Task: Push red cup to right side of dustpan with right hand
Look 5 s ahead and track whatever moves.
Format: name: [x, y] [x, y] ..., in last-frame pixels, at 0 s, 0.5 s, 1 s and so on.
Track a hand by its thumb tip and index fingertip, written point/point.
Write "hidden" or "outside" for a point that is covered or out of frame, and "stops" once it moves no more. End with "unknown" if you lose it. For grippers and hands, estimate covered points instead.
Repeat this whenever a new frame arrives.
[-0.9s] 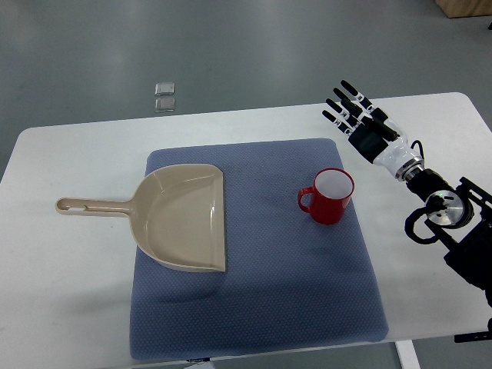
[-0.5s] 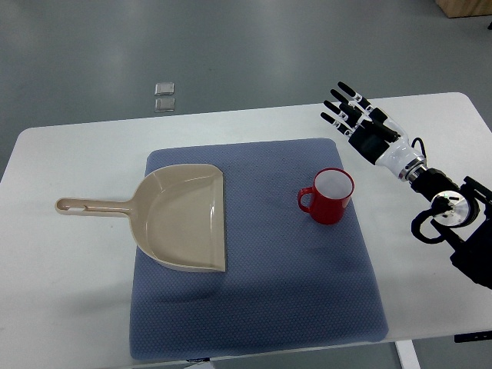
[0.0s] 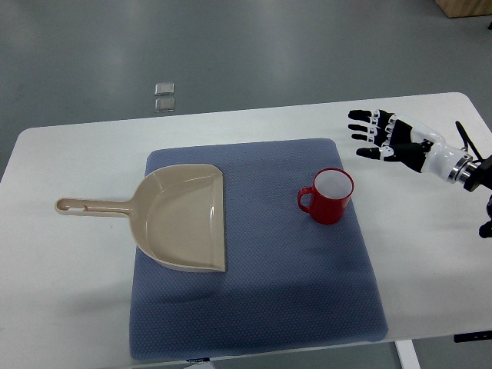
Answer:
red cup: [328, 196] [328, 196] [328, 196] [327, 197] [327, 197] [326, 197] [326, 197] [321, 201] [310, 204] [283, 211] [257, 218]
right robot hand: [357, 152]/[349, 114] [366, 171]/[355, 125] [354, 186]/[344, 140] [341, 200]/[332, 155] [330, 211]/[322, 166] [324, 208]/[317, 164] [318, 205]/[311, 161] [310, 210]/[303, 165] [297, 217]/[291, 172] [268, 226]/[263, 180] [244, 232]/[237, 184]

